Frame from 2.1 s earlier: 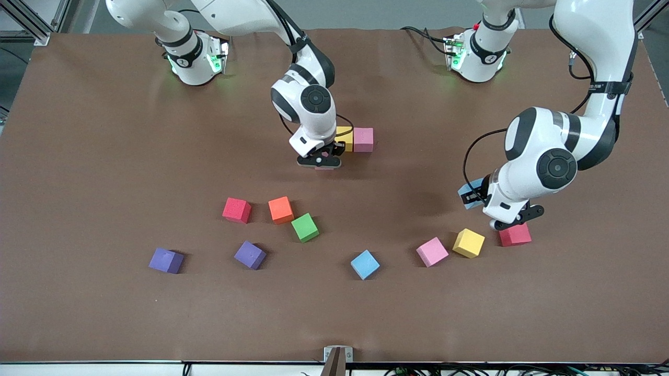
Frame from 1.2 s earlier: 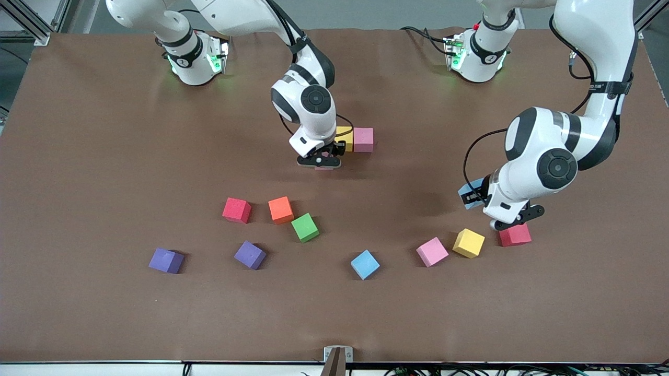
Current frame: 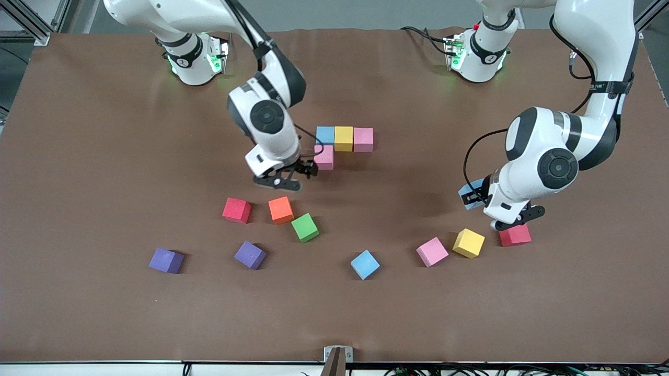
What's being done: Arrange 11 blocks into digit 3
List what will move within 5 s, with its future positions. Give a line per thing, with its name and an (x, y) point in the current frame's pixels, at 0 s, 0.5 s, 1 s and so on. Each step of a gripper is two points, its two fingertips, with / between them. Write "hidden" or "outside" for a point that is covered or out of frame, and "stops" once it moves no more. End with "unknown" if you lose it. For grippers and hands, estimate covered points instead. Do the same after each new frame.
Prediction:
orange block: (280, 210) (280, 210) (280, 210) (280, 210) (280, 210) (280, 210) (280, 210) (281, 209) (292, 201) (306, 188) (316, 180)
robot's right gripper: (280, 170)/(309, 175) (250, 191)/(279, 197) (221, 204)/(250, 212) (213, 203)/(243, 212) (247, 195)/(267, 215) (266, 198)/(278, 222) (272, 199)/(283, 222) (275, 204)/(282, 218) (283, 195)/(295, 205) (297, 183)/(313, 186) (301, 185)/(317, 184)

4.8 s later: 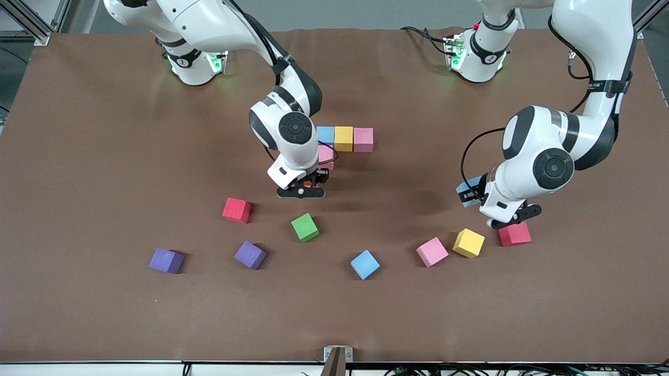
light blue block: (470, 192) (472, 188) (460, 183) (447, 178) (446, 178) (444, 178) (440, 177) (438, 176) (434, 176) stops
robot's left gripper: (465, 196)/(482, 190) (468, 192)/(484, 186) (456, 189)/(472, 181) (441, 185)/(455, 175) (440, 185)/(455, 175) (440, 185)/(454, 175) (436, 184)/(449, 173) (434, 186)/(447, 174) (430, 185)/(443, 173) stops
robot's right gripper: (297, 184)/(314, 184) (308, 185)/(324, 183) (311, 182)/(327, 181) (316, 178)/(331, 177) stops

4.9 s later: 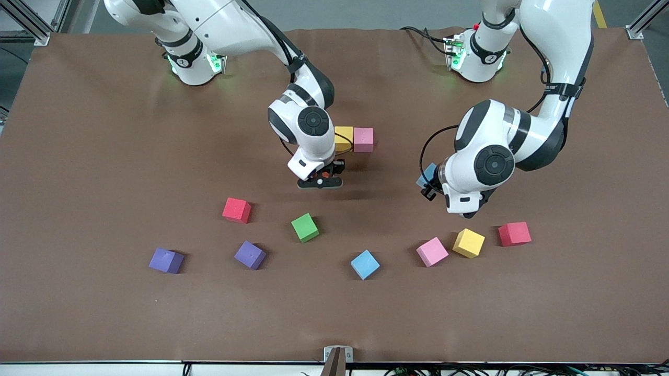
light blue block: (431, 178) (431, 178) (430, 178) (424, 182) (411, 186) (384, 181) (364, 181) (350, 180) (346, 181) (342, 180) (340, 176)
robot's left gripper: (427, 187)/(438, 173) (427, 187)/(438, 174) (427, 187)/(438, 174) (423, 191)/(431, 175) (410, 195)/(413, 179) (386, 191)/(386, 175) (363, 189)/(363, 173) (352, 186)/(352, 171) (346, 188)/(346, 173) (343, 186)/(343, 172) (341, 183)/(341, 169)
robot's right gripper: (315, 176)/(330, 175) (315, 176)/(330, 175) (305, 177)/(332, 176) (307, 180)/(334, 179) (280, 190)/(309, 193) (252, 199)/(281, 206) (271, 202)/(295, 218) (287, 211)/(305, 232) (293, 215)/(309, 236) (296, 219)/(306, 233) (297, 220)/(307, 232)

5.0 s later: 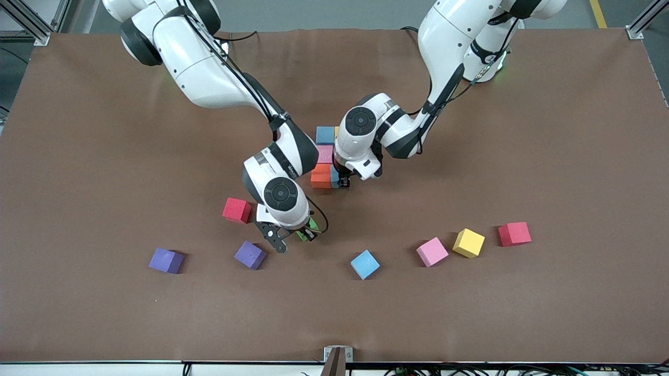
green block: (305, 228) (307, 227) (313, 222) (316, 213) (317, 205) (319, 201) (320, 196) stops
robot's left gripper: (341, 183)/(341, 169) (341, 184)/(340, 168) (342, 184)/(343, 159) (355, 182)/(360, 155) (390, 201)/(399, 173) (413, 225)/(427, 200) (435, 244)/(454, 221) (435, 257)/(455, 236) (432, 261)/(453, 241) (429, 264)/(449, 245) (423, 262)/(439, 245)
robot's right gripper: (297, 220)/(307, 232) (297, 222)/(311, 230) (304, 218)/(320, 222) (306, 210)/(322, 211) (305, 202)/(321, 203) (309, 201)/(325, 201) (310, 199)/(326, 199) (311, 196)/(327, 196) stops

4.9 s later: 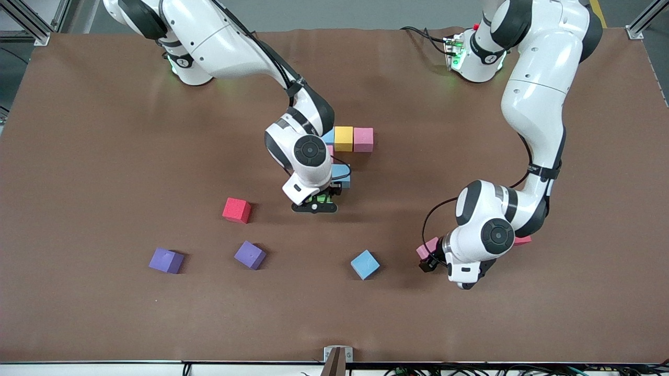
pink block: (431, 251) (424, 240) (414, 226) (394, 206) (374, 189) (366, 180) (363, 177) stops
robot's left gripper: (424, 263)/(442, 245) (417, 250)/(426, 236) (415, 233)/(420, 218) (393, 212)/(394, 197) (372, 193)/(370, 179) (366, 186)/(364, 172) (363, 182)/(361, 168) stops
robot's right gripper: (308, 195)/(329, 195) (305, 195)/(332, 195) (286, 202)/(315, 205) (245, 218)/(275, 224) (242, 219)/(271, 227) (261, 219)/(289, 231) (263, 224)/(290, 236) (235, 237)/(262, 249) (233, 239)/(260, 251) (233, 239)/(260, 252) (228, 238)/(254, 250)

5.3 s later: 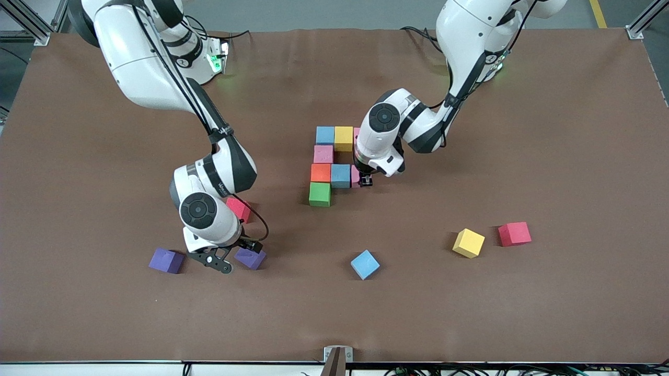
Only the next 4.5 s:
robot's left gripper: (361, 183)/(359, 169) (360, 183)/(359, 169) (360, 188)/(358, 164) (358, 188)/(356, 162) (376, 193)/(380, 164) (410, 202)/(426, 174) (450, 189)/(480, 169) (496, 165)/(534, 153) (519, 160)/(559, 152) (478, 207)/(512, 205)
robot's right gripper: (227, 237)/(253, 248) (227, 236)/(253, 247) (227, 235)/(253, 247) (226, 234)/(252, 246) (219, 226)/(245, 237) (221, 219)/(247, 226) (218, 217)/(244, 224) (219, 213)/(244, 220) stops

